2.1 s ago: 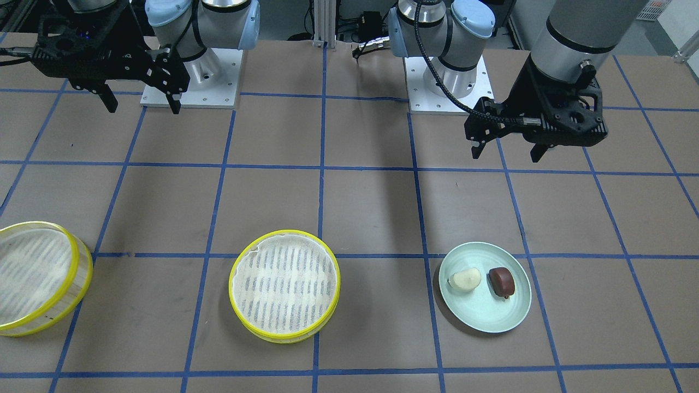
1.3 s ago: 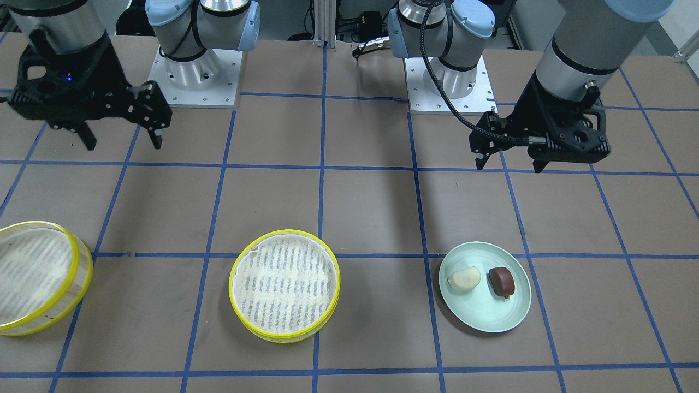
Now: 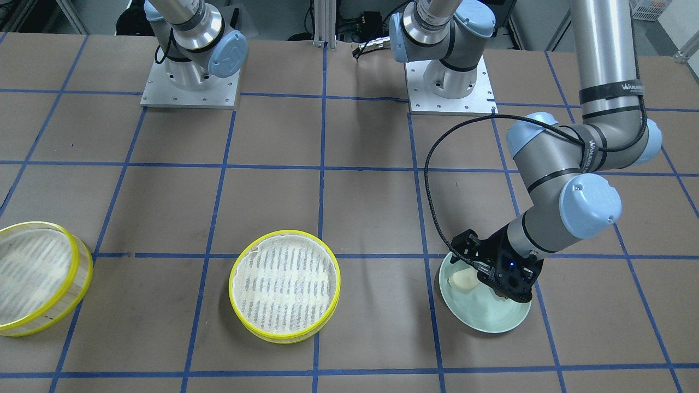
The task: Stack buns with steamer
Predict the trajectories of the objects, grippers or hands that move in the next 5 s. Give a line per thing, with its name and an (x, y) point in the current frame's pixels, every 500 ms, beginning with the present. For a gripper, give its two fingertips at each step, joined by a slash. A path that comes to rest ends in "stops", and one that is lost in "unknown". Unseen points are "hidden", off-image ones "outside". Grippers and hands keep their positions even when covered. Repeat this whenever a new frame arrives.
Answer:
white bun: (464, 281) (465, 282) (466, 283) (467, 285) (413, 282) (355, 280) (319, 284) (314, 284) (317, 282) (320, 279) (322, 277)
yellow-rimmed steamer tray: (33, 277) (33, 271) (34, 265) (35, 258) (29, 250) (28, 244) (42, 247) (71, 248) (113, 249) (156, 251) (209, 255)
robot's left gripper: (490, 280)/(454, 260) (479, 282)/(449, 265) (468, 278)/(462, 275) (473, 279)/(471, 279) (428, 274)/(427, 274) (355, 271)/(354, 271) (318, 276)/(317, 277) (322, 275)/(309, 282) (330, 267)/(303, 286) (390, 267)/(356, 284) (482, 259)/(442, 269)
robot's right gripper: outside outside outside outside outside outside outside outside outside (82, 226)/(77, 225) (180, 234)/(176, 232)

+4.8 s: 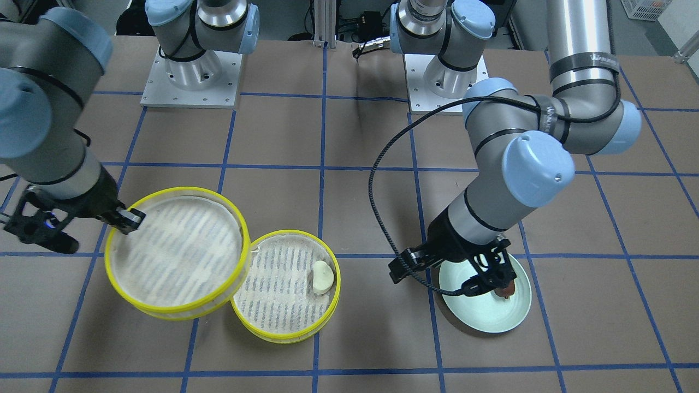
brown bun: (501, 282) (501, 282) (501, 282) (501, 285) (500, 289) (491, 291) (480, 294) (445, 284) (404, 272) (352, 266) (323, 265)
yellow-rimmed steamer tray: (178, 252) (243, 259) (279, 266) (280, 269) (281, 271) stops
robot's left gripper: (441, 263)/(405, 277) (510, 260)/(467, 265) (523, 263)/(484, 267) (513, 271)/(479, 274) (501, 278)/(486, 279) (495, 286)/(488, 287) (465, 287)/(461, 288) (436, 279)/(431, 280) (395, 264)/(391, 265) (333, 252)/(329, 253) (313, 259)/(306, 261)
robot's right gripper: (138, 228)/(134, 227) (211, 237)/(207, 235) (231, 242)/(227, 241) (233, 247)/(229, 245) (234, 248)/(231, 246) (234, 251)/(231, 249) (234, 252)/(230, 250) (236, 255)/(230, 252) (238, 264)/(210, 252) (200, 207)/(156, 190) (185, 120)/(134, 106)

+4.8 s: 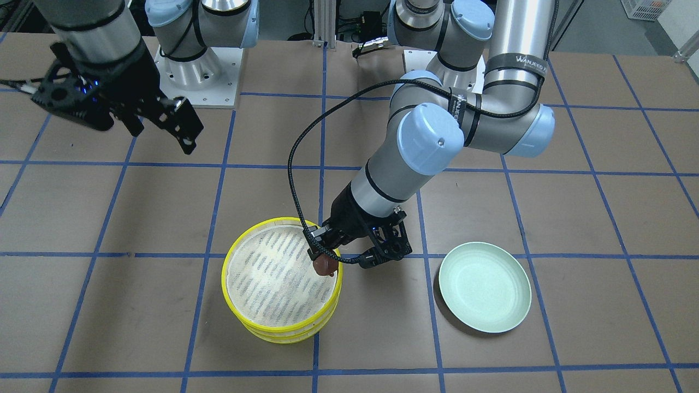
robot's left gripper: (318, 254)/(313, 256) (320, 257)/(295, 265) (322, 250)/(285, 264) (326, 244)/(286, 255) (393, 229)/(347, 232) (492, 196)/(442, 198) (518, 163)/(466, 166) stops
robot's right gripper: (190, 152)/(142, 136) (178, 119)/(126, 105) (170, 149)/(112, 138) (173, 148)/(113, 143) (183, 144)/(124, 142) stops

